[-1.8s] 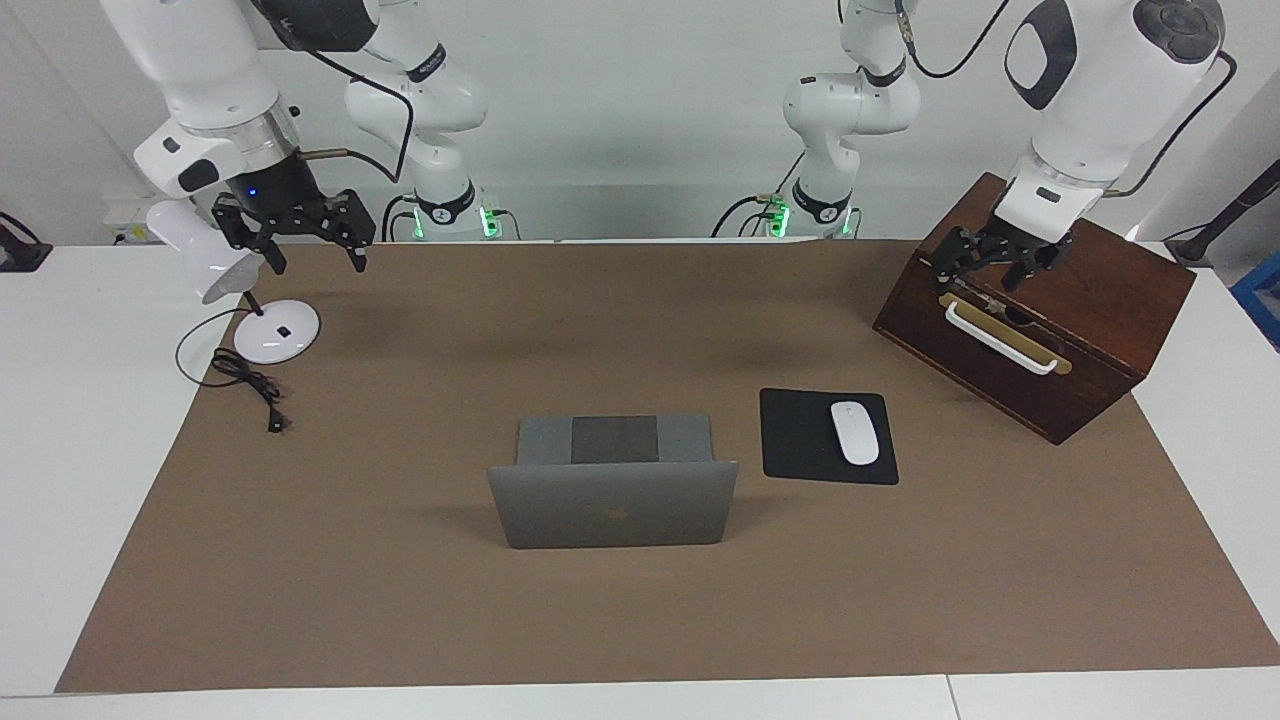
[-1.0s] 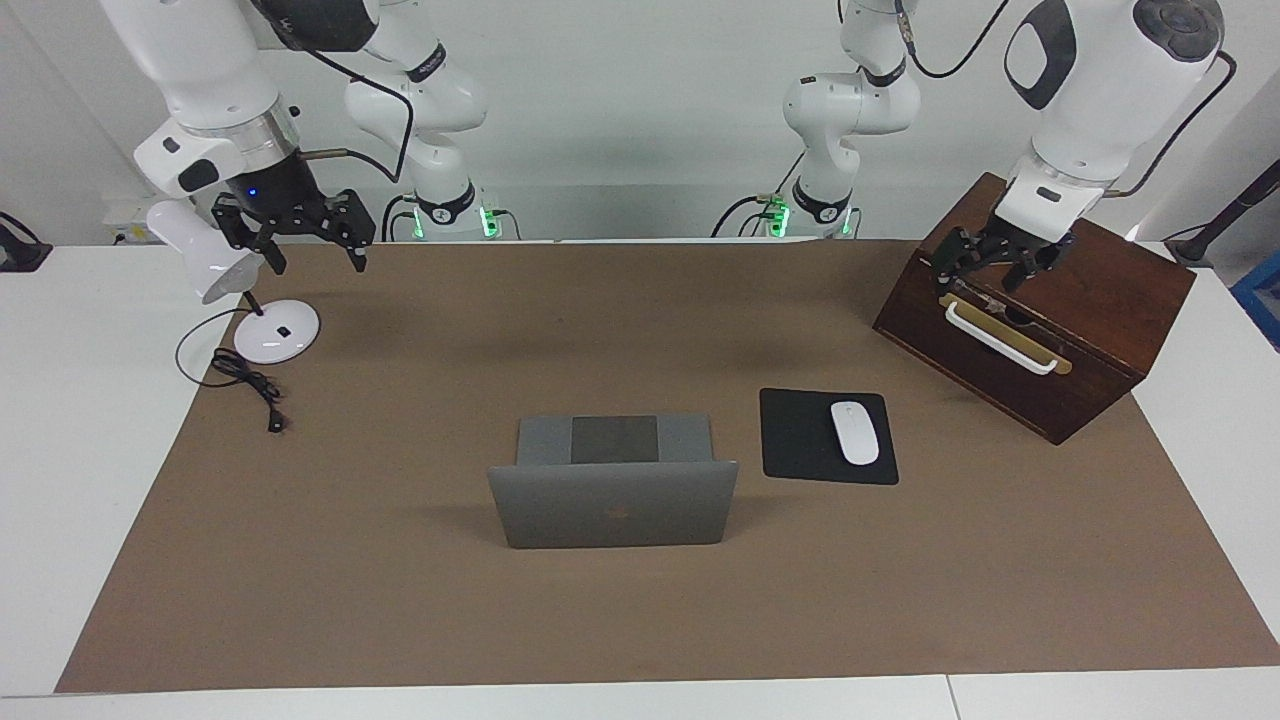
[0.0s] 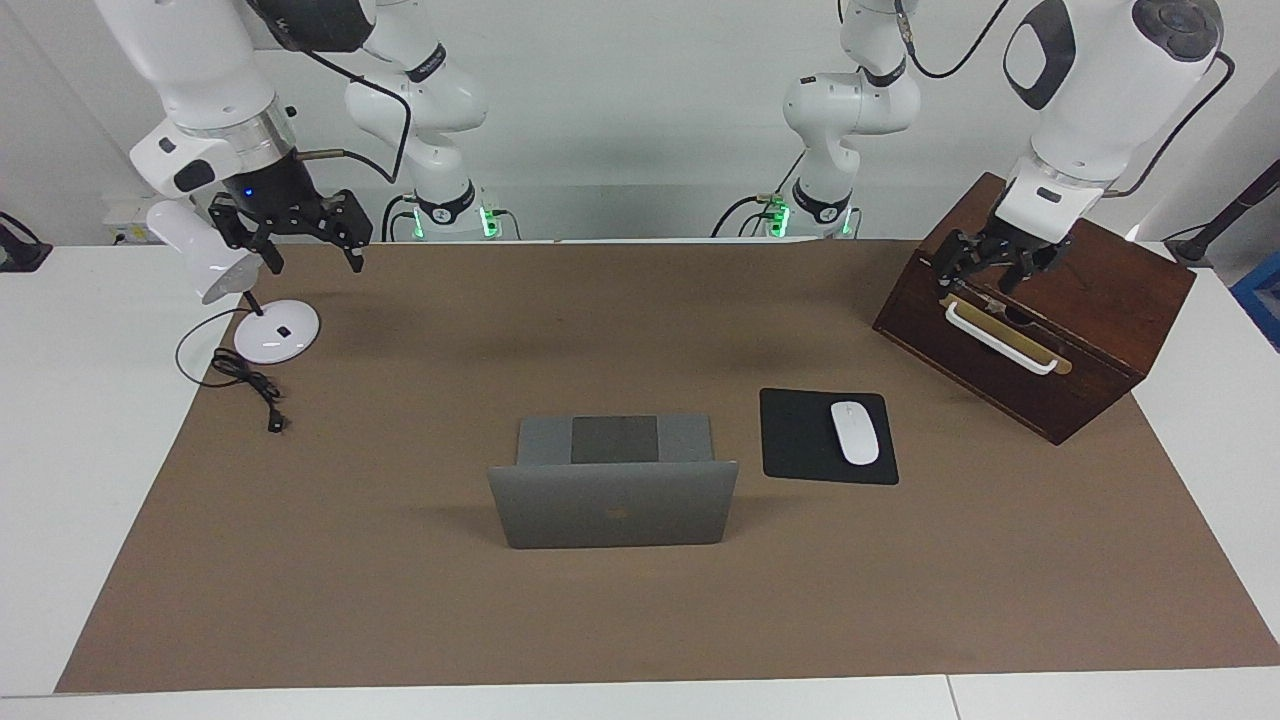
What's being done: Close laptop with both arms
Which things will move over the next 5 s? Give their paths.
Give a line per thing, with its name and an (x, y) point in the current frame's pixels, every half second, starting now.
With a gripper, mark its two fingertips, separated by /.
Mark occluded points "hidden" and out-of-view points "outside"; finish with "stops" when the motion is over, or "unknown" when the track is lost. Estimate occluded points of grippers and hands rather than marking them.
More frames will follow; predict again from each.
robot's left gripper: (944, 292)/(1004, 287) (950, 298)/(975, 295) (945, 294)/(945, 294) (911, 311)/(911, 310) (869, 327)/(869, 327) (847, 353)/(847, 352) (820, 375)/(820, 375) (799, 389)/(799, 388) (747, 403)/(747, 403) (714, 430)/(714, 429) (696, 437)/(696, 437)
robot's right gripper: (281, 269)/(356, 268) (282, 269)/(356, 268) (282, 269)/(356, 268) (281, 269)/(356, 268) (312, 276)/(338, 275) (332, 276)/(332, 276) (346, 297)/(347, 297) (373, 343)/(374, 343) (418, 384)/(418, 384) (439, 418)/(440, 418) (465, 455)/(466, 455)

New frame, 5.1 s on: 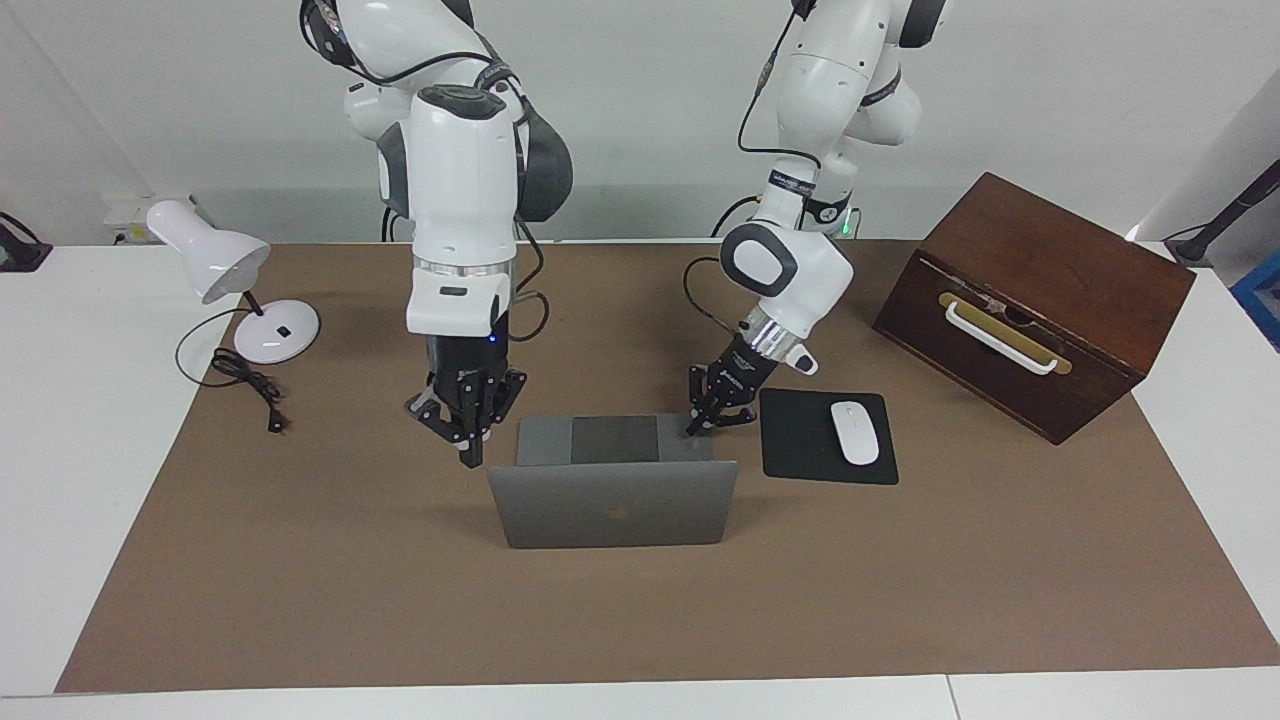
robot's right gripper: (469, 465)/(470, 465) (524, 484)/(524, 484) (559, 506)/(560, 506) (590, 524)/(591, 524) (608, 523)/(609, 523) (606, 519)/(607, 519) (610, 510)/(610, 510) (608, 505)/(609, 505) (608, 496)/(609, 496) (607, 482)/(608, 482) (606, 477)/(606, 477)

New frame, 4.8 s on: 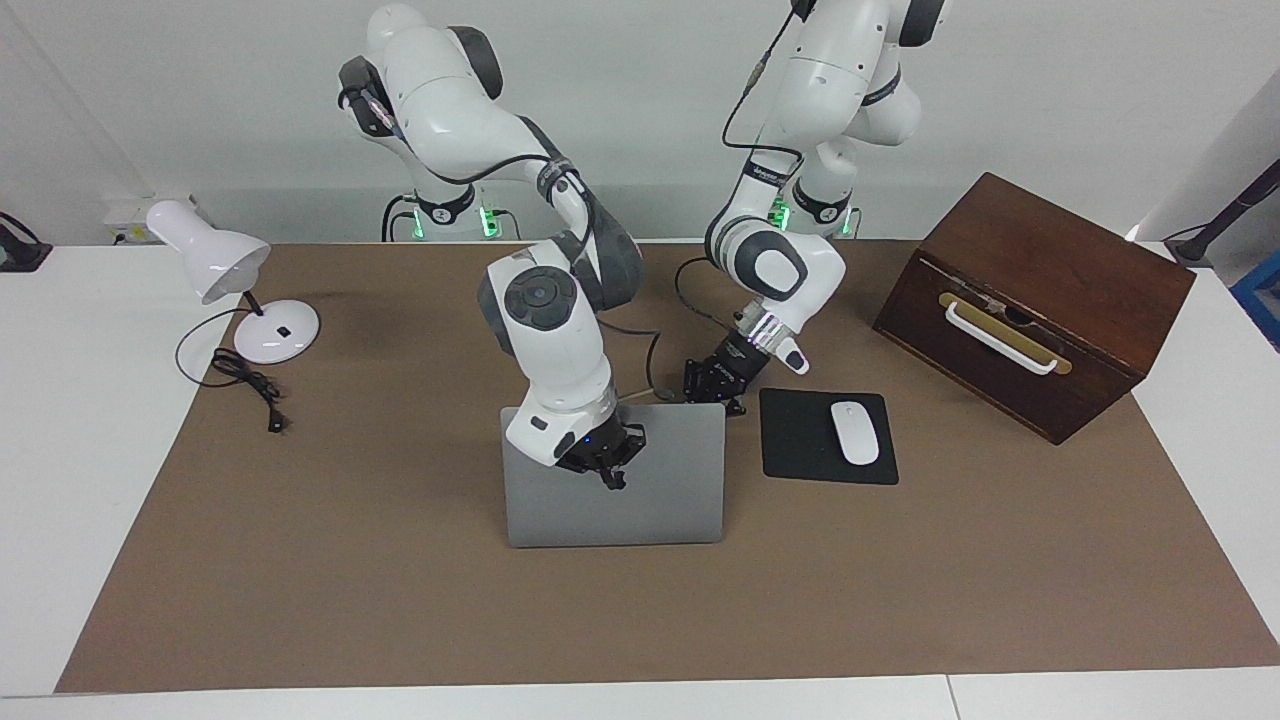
robot's right gripper: (607, 479)/(607, 479) (605, 476)/(605, 475) (603, 474)/(604, 474) (601, 471)/(602, 471) (600, 468)/(600, 468) (597, 467)/(598, 467) (594, 463)/(595, 463) (594, 462)/(595, 462) (583, 456)/(583, 456) (561, 448)/(561, 448) (529, 436)/(530, 436)

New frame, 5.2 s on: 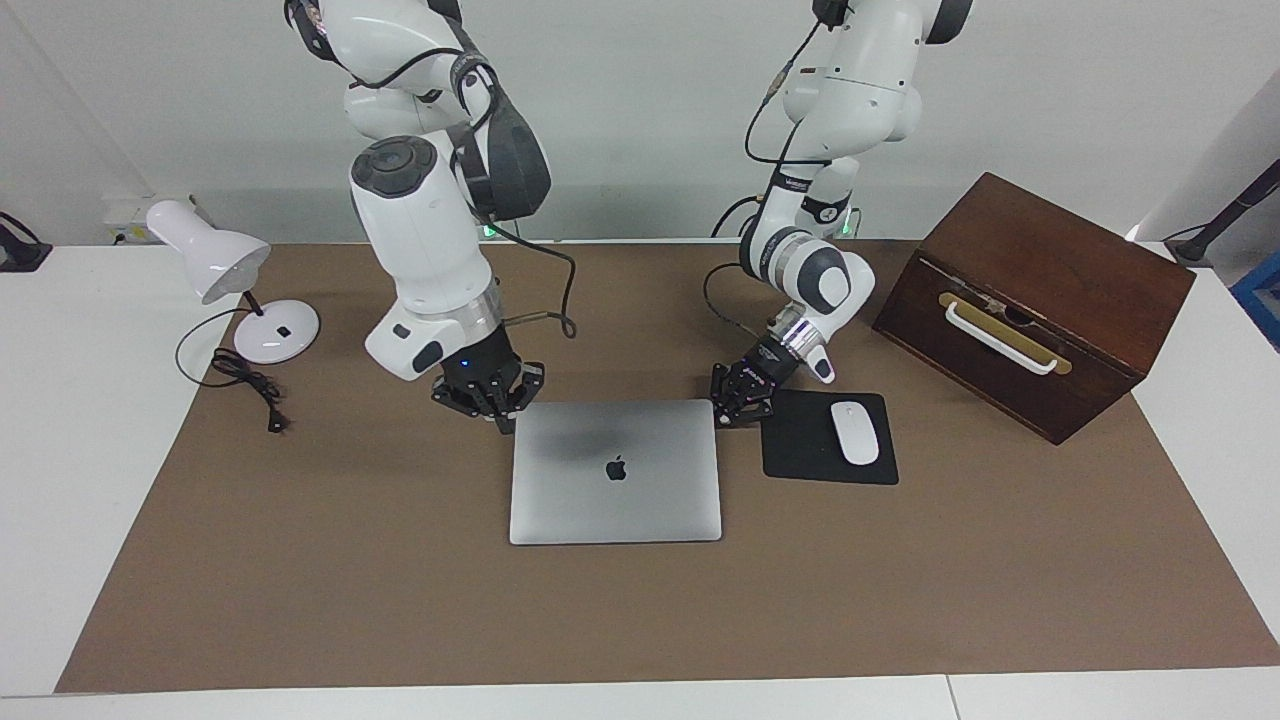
robot's left gripper: (709, 433)/(709, 432) (728, 439)/(728, 439) (751, 449)/(750, 448) (754, 454)/(754, 454) (772, 464)/(772, 464) (847, 484)/(847, 484) (934, 479)/(934, 478) (966, 442)/(967, 441) (997, 340)/(997, 340) (990, 284)/(994, 281) (959, 292)/(1001, 275)
robot's right gripper: (506, 429)/(506, 429) (445, 405)/(445, 405) (391, 367)/(392, 367) (367, 313)/(368, 313) (353, 281)/(353, 281) (339, 249)/(341, 249) (307, 260)/(371, 255) (293, 263)/(372, 259) (297, 269)/(375, 264) stops

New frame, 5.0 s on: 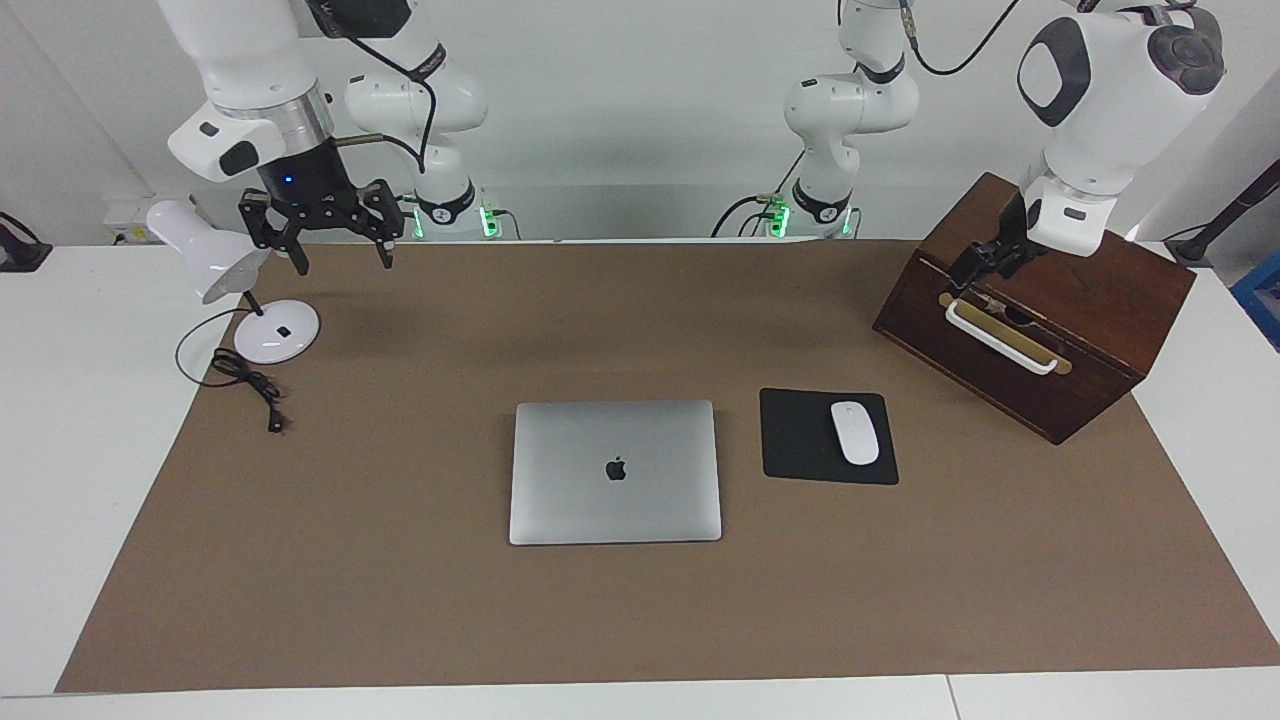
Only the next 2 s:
robot's left gripper: (957, 291)/(1002, 273) (965, 294)/(1021, 284) stops

